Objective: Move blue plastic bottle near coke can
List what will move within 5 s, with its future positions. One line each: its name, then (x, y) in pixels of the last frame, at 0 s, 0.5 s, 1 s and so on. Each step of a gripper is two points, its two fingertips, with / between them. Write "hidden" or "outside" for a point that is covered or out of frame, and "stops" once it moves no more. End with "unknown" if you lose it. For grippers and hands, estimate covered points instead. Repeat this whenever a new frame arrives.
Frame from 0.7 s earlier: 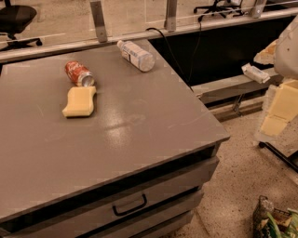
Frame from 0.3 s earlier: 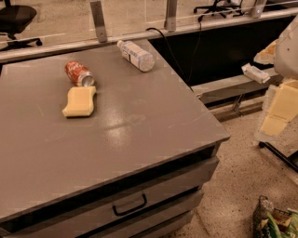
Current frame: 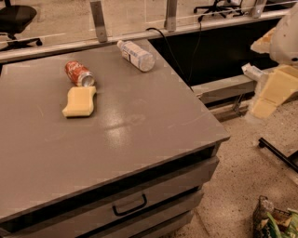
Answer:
clear plastic bottle with blue label: (137, 56) (137, 56) (137, 56) (137, 56) (137, 56) (137, 56) (137, 56) (137, 56) (134, 56) (129, 56) (124, 56)
robot gripper: (251, 121)/(252, 47) (223, 93)/(228, 38) (205, 82)/(212, 36) (191, 80)/(201, 38) (178, 77)/(189, 40) (159, 73)/(172, 39) (141, 69)/(154, 38) (131, 71)/(145, 41) (129, 71)/(141, 47) (130, 70)/(139, 51) (129, 69)/(136, 51)

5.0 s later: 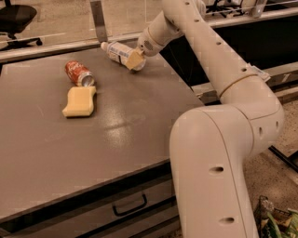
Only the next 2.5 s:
clear plastic bottle with blue label: (124, 56) (113, 60) (106, 63) (102, 66) (99, 68) (99, 69)
robot gripper: (129, 69)/(136, 51) (119, 72)/(126, 54) (114, 76)/(120, 57) (110, 79)/(117, 59) (106, 82)/(117, 54) (107, 81)/(118, 51)

